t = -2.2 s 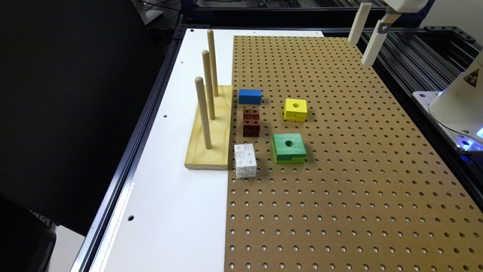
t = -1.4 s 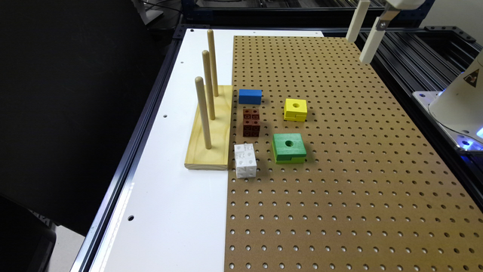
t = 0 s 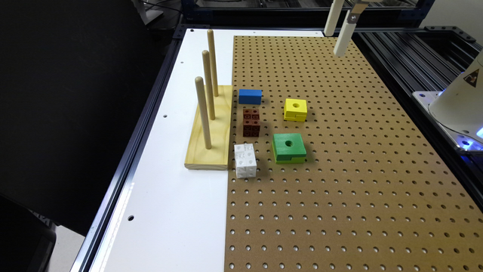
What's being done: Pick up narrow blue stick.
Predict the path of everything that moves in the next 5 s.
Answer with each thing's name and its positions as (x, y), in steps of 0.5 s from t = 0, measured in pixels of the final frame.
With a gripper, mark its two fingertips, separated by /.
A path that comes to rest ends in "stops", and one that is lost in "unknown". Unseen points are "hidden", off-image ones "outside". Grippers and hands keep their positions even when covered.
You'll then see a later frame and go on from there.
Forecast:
robot gripper: (339, 54)/(328, 35) (329, 51)/(320, 32) (317, 48)/(310, 29) (306, 45)/(300, 28) (303, 45)/(297, 26) (289, 46)/(284, 28) (281, 46)/(276, 28) (271, 48)/(267, 29) (264, 58)/(261, 38) (261, 72)/(259, 51) (258, 80)/(256, 60)

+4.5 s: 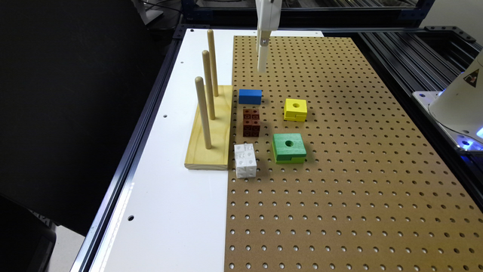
narrow blue block: (250, 97) (250, 97) (250, 97) (250, 97) (250, 97) (250, 97) (250, 97) (251, 97) (250, 97) (250, 92) (251, 81)
robot gripper: (261, 72)/(259, 51) (258, 80)/(256, 60) (255, 90)/(254, 69) (254, 97)/(253, 77) (254, 103)/(253, 83) (253, 107)/(252, 88) (251, 107)/(250, 91) (248, 107)/(248, 95) (247, 107)/(247, 95) (247, 102)/(247, 91) (248, 91)/(248, 80)

